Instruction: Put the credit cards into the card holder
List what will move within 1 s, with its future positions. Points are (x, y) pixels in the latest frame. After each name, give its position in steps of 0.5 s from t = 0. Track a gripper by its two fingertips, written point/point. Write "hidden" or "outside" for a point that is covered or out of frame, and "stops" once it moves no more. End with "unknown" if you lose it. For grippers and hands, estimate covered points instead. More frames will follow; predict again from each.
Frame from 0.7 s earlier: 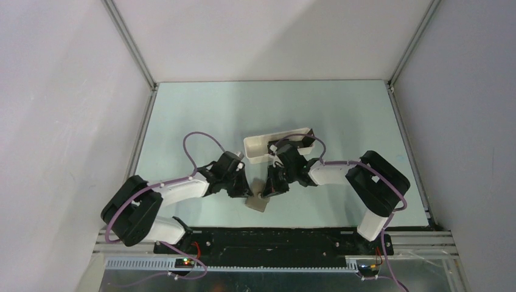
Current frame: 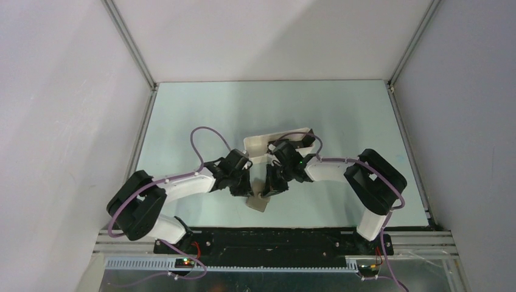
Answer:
robot's left gripper: (253, 195)/(253, 195) (253, 195)/(253, 195) (241, 191)/(259, 187)
robot's right gripper: (263, 196)/(263, 196) (264, 198)/(264, 198) (267, 177)/(283, 175)

